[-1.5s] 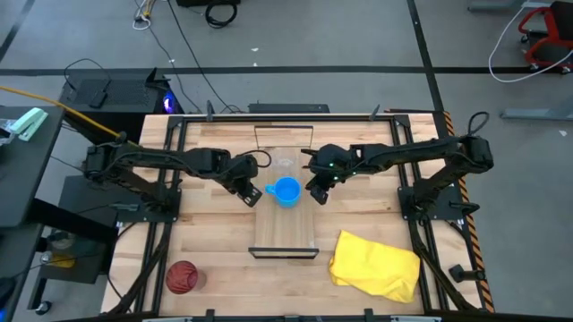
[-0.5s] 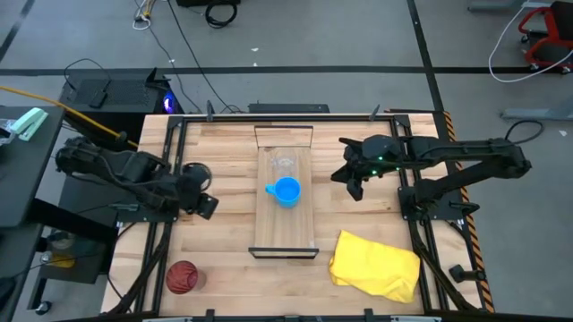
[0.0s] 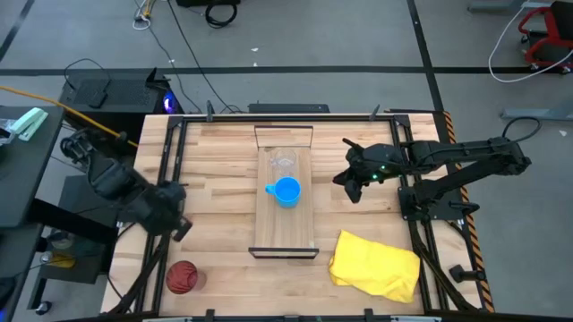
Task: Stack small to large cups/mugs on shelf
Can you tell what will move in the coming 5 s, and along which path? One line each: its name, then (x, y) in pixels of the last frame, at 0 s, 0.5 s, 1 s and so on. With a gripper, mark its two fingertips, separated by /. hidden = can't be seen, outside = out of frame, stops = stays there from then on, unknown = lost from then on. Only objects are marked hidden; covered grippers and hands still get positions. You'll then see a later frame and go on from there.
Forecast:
dark red plastic cup: (185, 277) (185, 277) (185, 277) (185, 277) (185, 277) (185, 277) (185, 277) (185, 277) (187, 274) (192, 268) (195, 257)
robot's left gripper: (181, 227)/(182, 227) (154, 247)/(154, 248) (179, 274)/(179, 275) (172, 268)/(172, 268) (171, 264)/(174, 267) (170, 263)/(175, 267) (171, 265)/(177, 269) (170, 267)/(176, 271) (176, 267)/(177, 268) (183, 260)/(183, 261) (187, 250)/(188, 250)

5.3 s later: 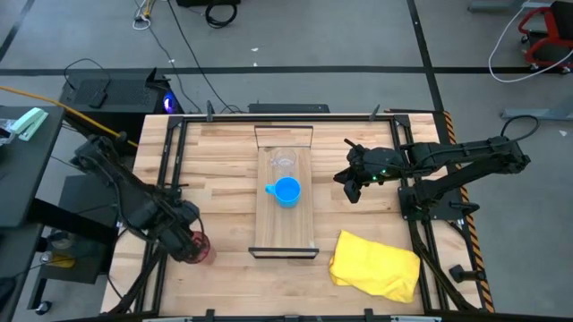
dark red plastic cup: (196, 248) (216, 226) (242, 214) (267, 208) (277, 221) (278, 222) stops
robot's left gripper: (187, 240)/(188, 241) (205, 218)/(205, 218) (233, 198)/(233, 198) (262, 195)/(263, 196) (273, 208)/(273, 208) (274, 207)/(275, 207) (273, 210)/(273, 210) (271, 213)/(272, 215) (275, 209)/(276, 213) (269, 193)/(272, 199) (225, 197)/(228, 201)
robot's right gripper: (334, 179)/(335, 177) (334, 179)/(335, 177) (334, 179)/(335, 177) (334, 180)/(335, 178) (336, 181)/(337, 179) (336, 180)/(337, 178) (336, 180)/(337, 178) (335, 180)/(337, 177) (335, 180)/(337, 177) (337, 183)/(338, 180) (340, 193)/(341, 190)

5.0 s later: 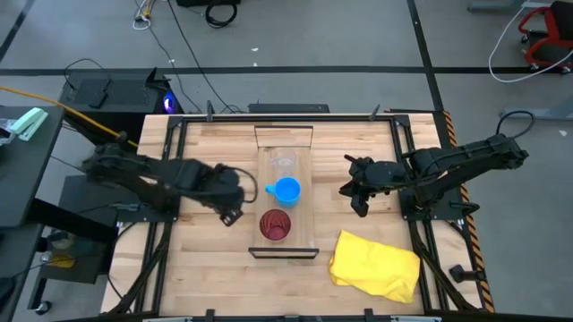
robot's left gripper: (225, 197)/(228, 201) (250, 224)/(251, 225) (264, 224)/(264, 225) (267, 227)/(267, 228) (269, 227)/(270, 228) (260, 212)/(260, 213) (238, 187)/(238, 188) (230, 181)/(230, 181) (197, 169)/(196, 170) (181, 174)/(180, 175) (188, 182)/(187, 183)
robot's right gripper: (340, 193)/(341, 190) (341, 195)/(342, 193) (338, 205)/(339, 202) (329, 210)/(330, 208) (328, 211)/(329, 208) (333, 206)/(334, 203) (363, 181)/(362, 179) (374, 170)/(373, 167) (431, 144)/(427, 141) (430, 150)/(426, 148) (417, 158)/(413, 156)

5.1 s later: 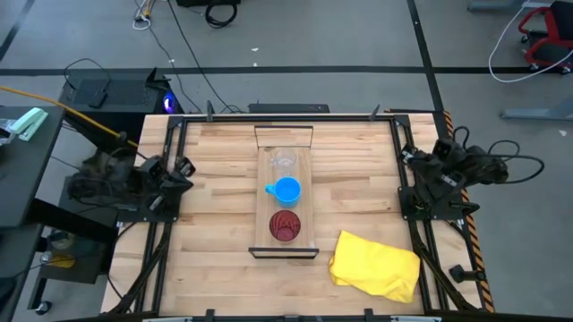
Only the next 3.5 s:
robot's left gripper: (192, 184)/(191, 185) (203, 191)/(202, 191) (220, 202)/(219, 204) stops
robot's right gripper: (412, 161)/(409, 159) (399, 172)/(396, 170) (372, 192)/(370, 189) (361, 204)/(360, 201) stops

